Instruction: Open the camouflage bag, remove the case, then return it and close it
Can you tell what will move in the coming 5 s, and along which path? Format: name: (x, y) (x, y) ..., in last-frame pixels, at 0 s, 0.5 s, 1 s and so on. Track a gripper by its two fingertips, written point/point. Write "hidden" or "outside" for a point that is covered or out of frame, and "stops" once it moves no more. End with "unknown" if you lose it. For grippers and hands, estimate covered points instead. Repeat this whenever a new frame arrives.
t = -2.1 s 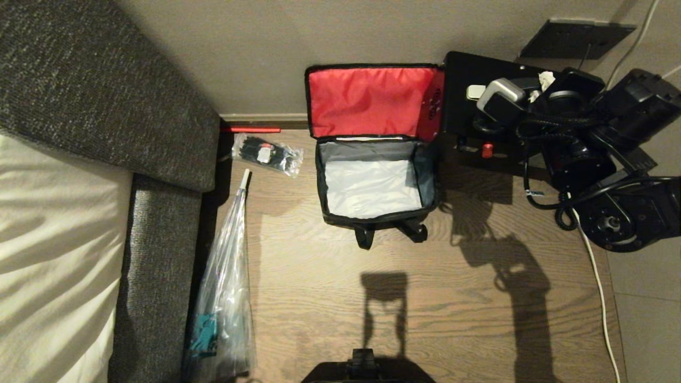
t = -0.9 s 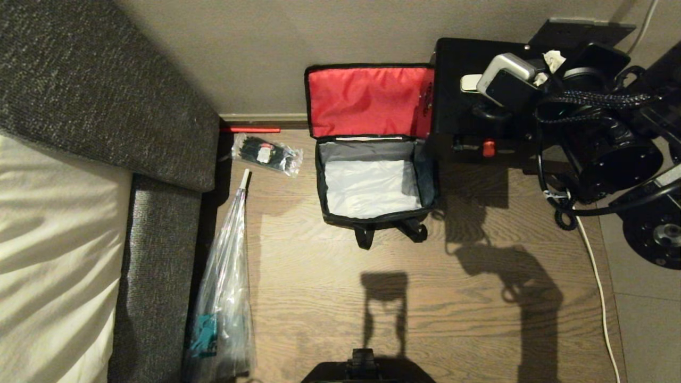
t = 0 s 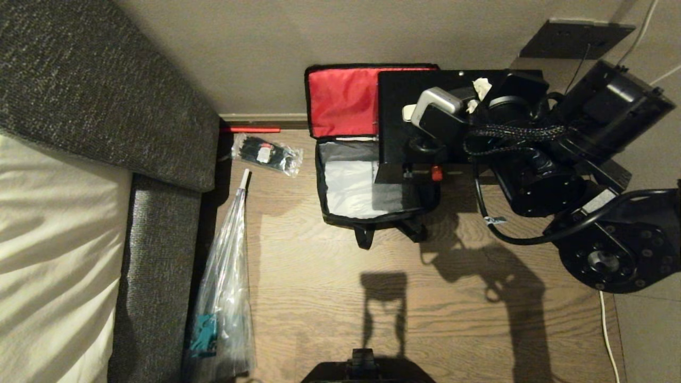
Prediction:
black case with handle: (458, 126) (435, 139) (418, 149) (408, 155) (397, 158) (388, 161) (390, 164) (392, 166) (390, 168) (388, 169) (380, 171)
robot's right gripper: (480, 65)/(484, 58) (451, 85)/(455, 79) (427, 102)/(430, 97) (410, 107)/(412, 102) (393, 111)/(395, 106) (386, 117)/(388, 113) (387, 120)/(389, 115) (391, 120)/(393, 115) (387, 123)/(389, 119) (382, 127)/(383, 123) (374, 129)/(375, 125)

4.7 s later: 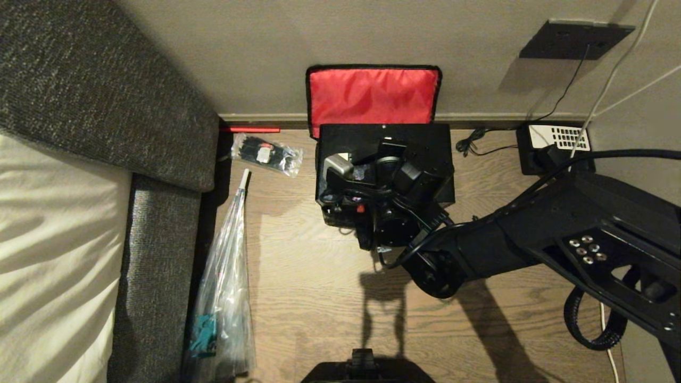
black case with handle: (384, 170) (378, 173) (384, 175) (384, 180) (383, 186) (382, 190) stops
robot's right gripper: (377, 129)/(379, 124) (374, 133)/(375, 129) (381, 137)/(382, 133) (380, 146)/(381, 142) (378, 152)/(379, 148) (375, 160)/(378, 147) (376, 173)/(384, 143) (406, 147)/(413, 128) (487, 105)/(489, 103) (636, 156)/(638, 155) (680, 205)/outside

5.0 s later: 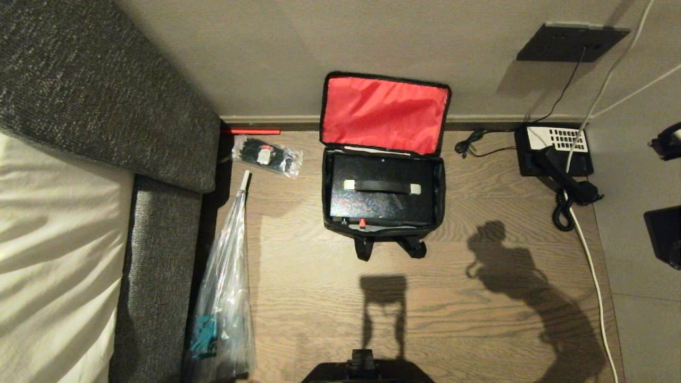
black case with handle: (382, 191) (383, 189) (384, 181) (385, 179) (382, 190) (382, 191) (383, 209) (384, 221) stops
camouflage bag with red lining: (384, 160) (386, 155) (387, 144) (387, 141) (384, 157) (384, 159) (385, 176) (386, 188) stops
robot's right gripper: (680, 205)/outside (680, 214)/outside (680, 214)/outside (680, 210)/outside outside outside outside (674, 199)/(677, 198) (588, 174)/(590, 174) (500, 137)/(502, 137) (491, 158)/(492, 158)

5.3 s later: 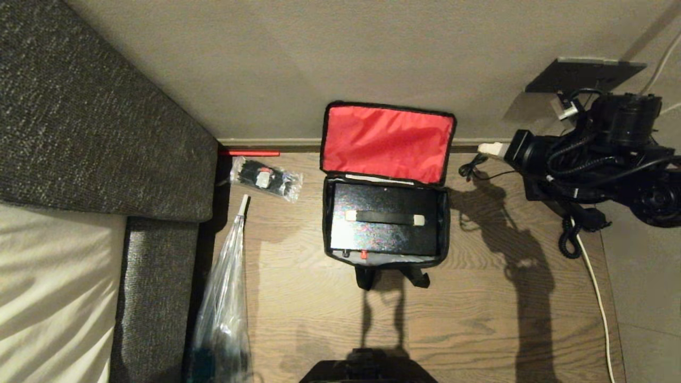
camouflage bag with red lining: (386, 188) (386, 188) (386, 188) (386, 188) (386, 188) (387, 188) (386, 190) (383, 201) (381, 214) stops
robot's right gripper: (481, 139)/(483, 140) (464, 136)/(477, 151) (457, 115)/(466, 140) (439, 117)/(447, 142) (423, 129)/(431, 152) (423, 125)/(431, 149) (419, 129)/(430, 150) (414, 167)/(430, 179) (408, 220)/(430, 209) (420, 258)/(444, 237) (432, 245)/(458, 219)

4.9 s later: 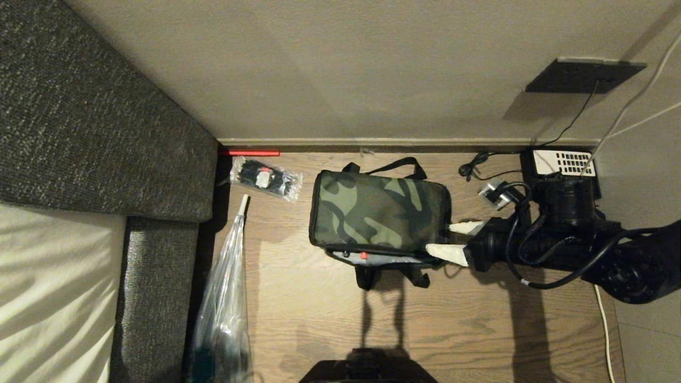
black case with handle: (384, 221) (384, 221) (384, 221) (384, 221) (384, 221) (384, 221) (384, 223) (383, 225) (381, 239) (378, 252) (377, 266)
camouflage bag with red lining: (381, 219) (381, 219) (381, 219) (381, 219) (381, 219) (381, 219) (380, 220) (380, 223) (378, 238) (376, 252) (375, 266)
robot's right gripper: (424, 244)/(449, 220) (472, 257)/(505, 227) (546, 285)/(592, 251) outside outside outside stops

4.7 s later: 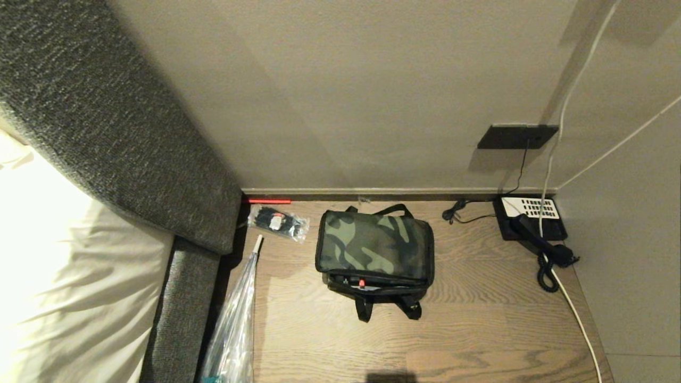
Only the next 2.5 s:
black case with handle: (378, 256) (376, 271) (375, 286) (375, 300) (375, 316) (375, 326)
camouflage bag with red lining: (376, 256) (375, 271) (374, 286) (373, 300) (373, 317) (373, 328)

